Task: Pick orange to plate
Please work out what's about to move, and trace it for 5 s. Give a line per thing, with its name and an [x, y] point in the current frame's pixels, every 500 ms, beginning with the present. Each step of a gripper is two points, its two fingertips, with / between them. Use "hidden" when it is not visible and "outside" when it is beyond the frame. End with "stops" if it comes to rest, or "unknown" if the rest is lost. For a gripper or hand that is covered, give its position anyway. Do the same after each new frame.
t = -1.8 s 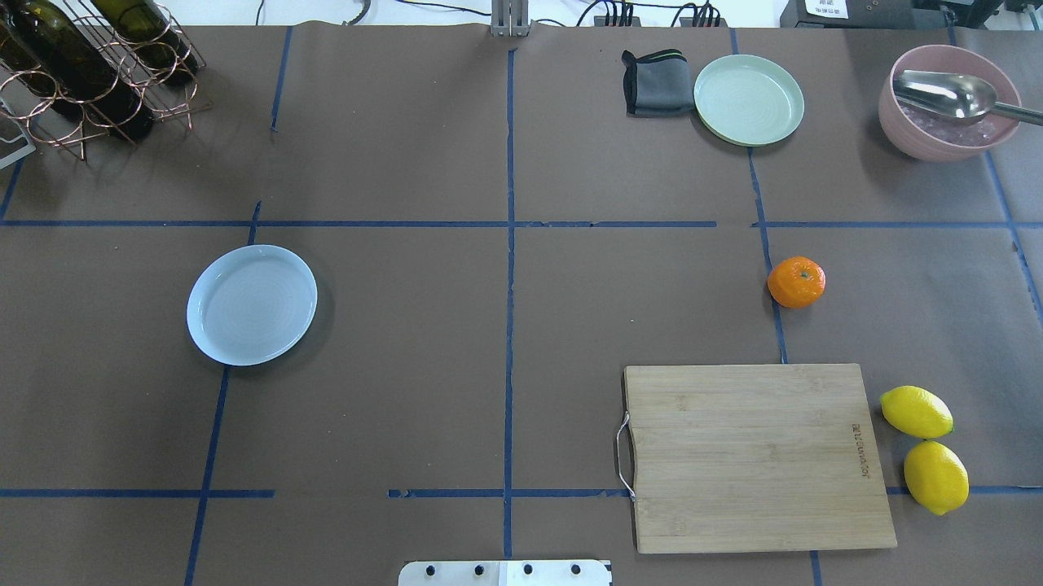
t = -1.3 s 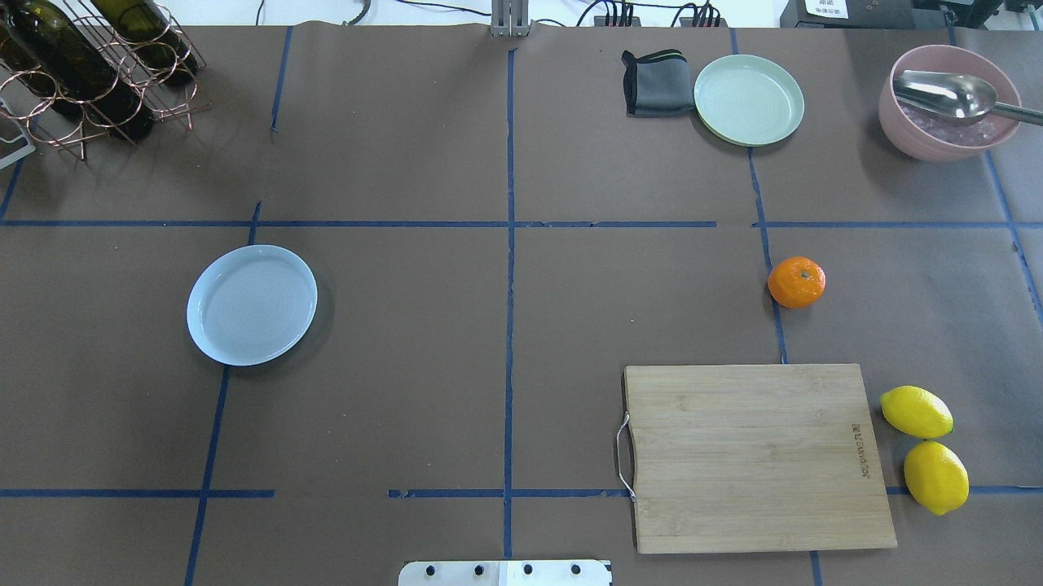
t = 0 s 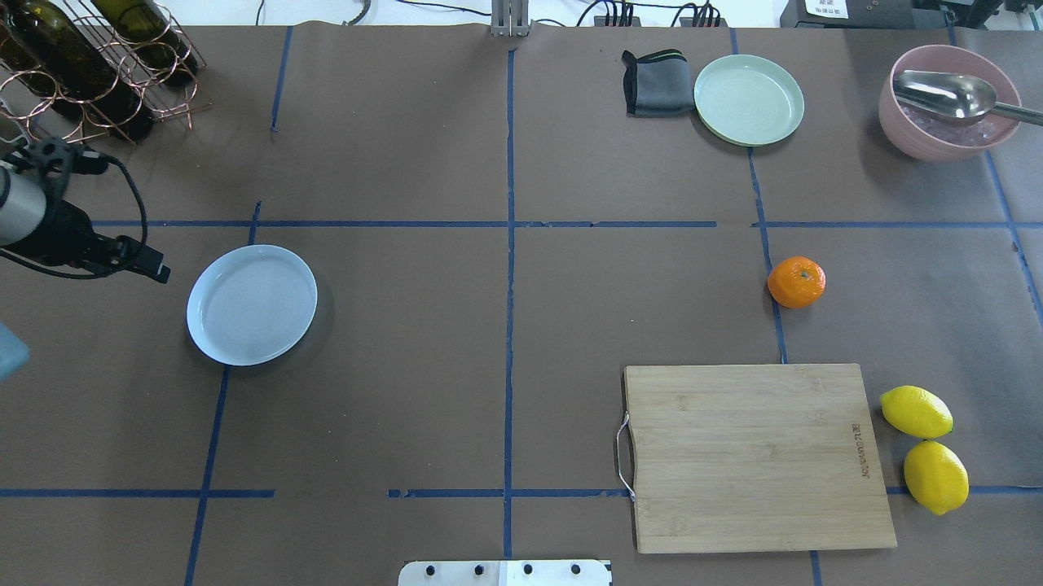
light blue plate: [253, 304] [253, 304] [253, 304] [307, 287] [433, 280] [498, 304] [515, 319] [520, 325] stops
robot's left gripper: [133, 287]/[188, 292] [156, 298]/[203, 303] [177, 300]/[210, 304] [215, 294]/[217, 295] [363, 274]/[365, 274] [443, 317]/[444, 317] [450, 330]/[452, 330] [438, 305]/[472, 295] [370, 255]/[417, 238] [257, 243]/[303, 249] [224, 237]/[271, 249]
robot's right gripper: outside outside outside outside outside outside outside [1039, 236]/outside [958, 237]/[1006, 226] [816, 246]/[870, 244] [771, 264]/[826, 262]

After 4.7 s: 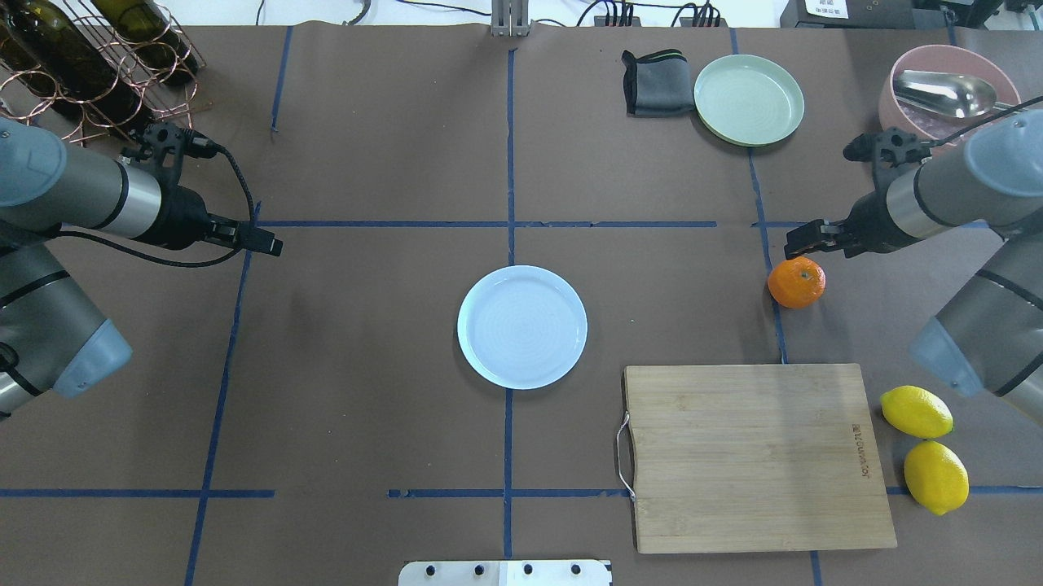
orange: [797, 282] [797, 282] [797, 282] [797, 282] [764, 275] [727, 267] [613, 295] [534, 327] [526, 324] stops
robot's right gripper: [788, 253]/[843, 251] [772, 268]/[827, 266] [777, 277]/[833, 275] [769, 292]/[825, 289] [766, 293]/[818, 289] [735, 277]/[779, 276] [583, 302]/[628, 309] [506, 334]/[553, 342] [499, 329]/[545, 338] [499, 329]/[549, 338] [500, 320]/[561, 332]

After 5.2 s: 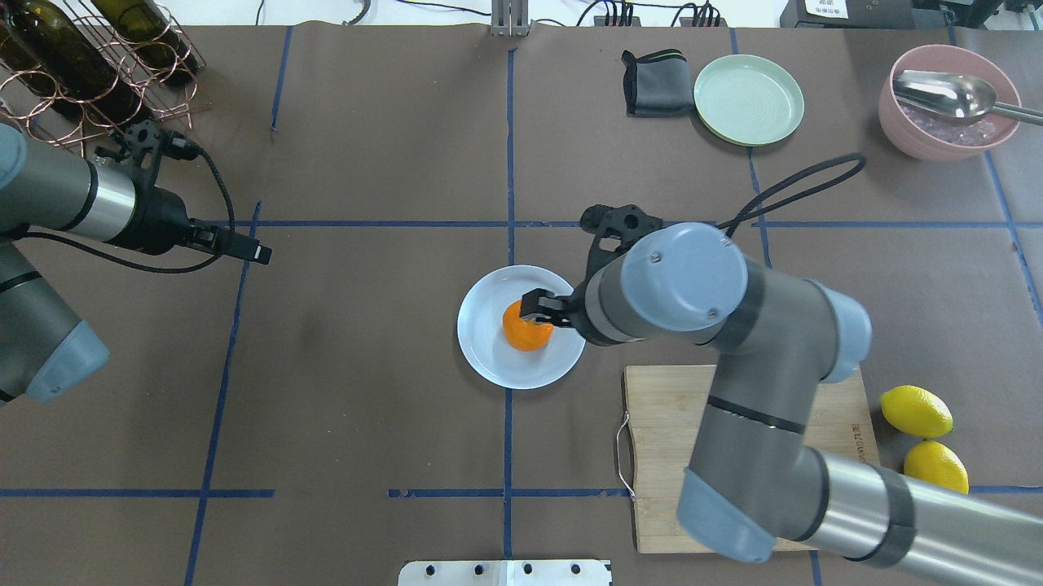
robot's left gripper: [217, 244]/[263, 256] [125, 229]/[166, 251] outside outside outside outside outside outside outside outside outside
robot's right gripper: [540, 316]/[605, 329] [710, 271]/[778, 275] [947, 210]/[1010, 200] outside outside outside outside outside stops

